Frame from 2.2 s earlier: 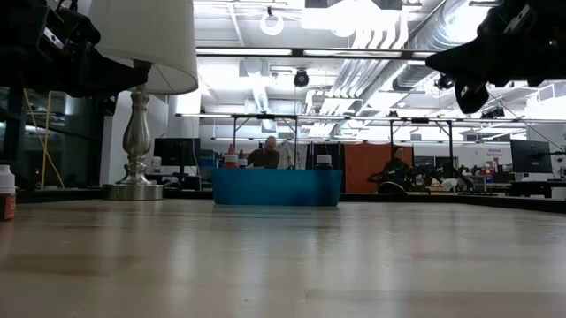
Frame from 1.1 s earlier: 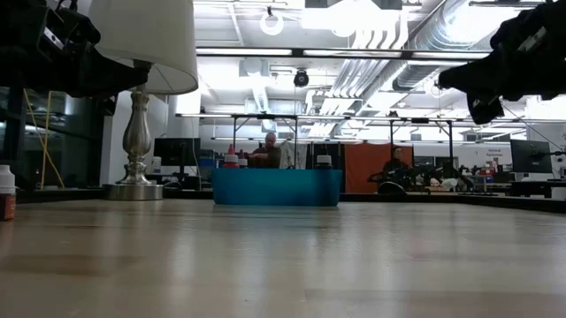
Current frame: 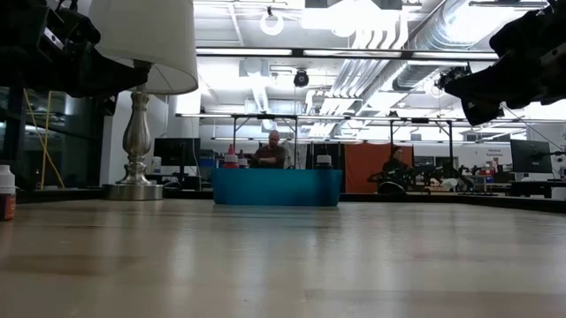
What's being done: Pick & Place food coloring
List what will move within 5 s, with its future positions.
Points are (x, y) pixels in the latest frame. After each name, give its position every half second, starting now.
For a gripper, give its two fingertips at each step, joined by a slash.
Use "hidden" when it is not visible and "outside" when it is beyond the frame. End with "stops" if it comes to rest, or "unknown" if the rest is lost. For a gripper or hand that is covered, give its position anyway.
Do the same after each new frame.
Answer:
robot's left gripper: (142, 95)/(142, 95) (142, 96)/(142, 96) (142, 96)/(142, 96) (143, 91)/(143, 91) (138, 89)/(138, 89) (120, 64)/(119, 63) (85, 63)/(72, 41) outside outside (26, 163)/outside (35, 175)/outside

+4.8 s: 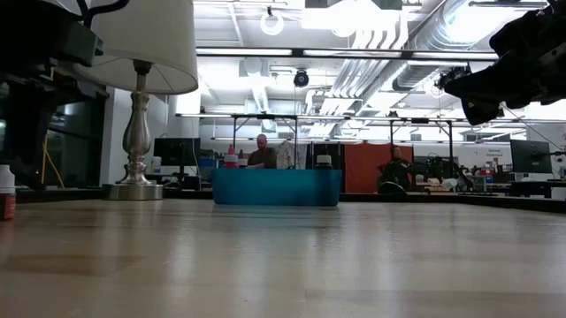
small red food coloring bottle with white cap: (4, 193) (4, 193) (4, 193) (4, 193) (10, 185) (41, 145) (126, 79) (249, 31) (283, 74) (275, 127) (270, 161)
robot's left gripper: (31, 176)/outside (32, 185)/outside (25, 196)/outside (27, 197)/outside (17, 198)/outside (9, 188)/(1, 188) (119, 74)/(116, 71) (246, 21)/(246, 19) (284, 73)/(284, 73) (278, 131)/(278, 131) (265, 154)/(265, 154)

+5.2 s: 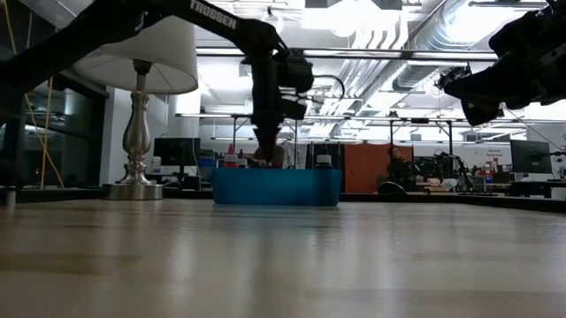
robot's left gripper: (269, 163)/(269, 163) (264, 181)/(264, 182) (263, 185)/(262, 185) (261, 192)/(260, 192) (266, 190)/(264, 191) (264, 176)/(261, 178) (287, 119)/(286, 122) (336, 55)/(336, 50) (360, 54)/(361, 49) (323, 44)/(323, 44) (233, 50)/(233, 50)

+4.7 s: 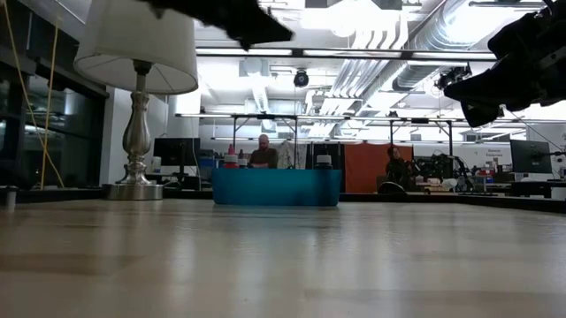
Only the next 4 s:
robot's left gripper: (291, 43)/(291, 43) (200, 54)/(200, 54) (156, 60)/(156, 60) (145, 65)/(145, 65) (144, 93)/(144, 93) (138, 101)/(138, 101) (139, 112)/(139, 112) stops

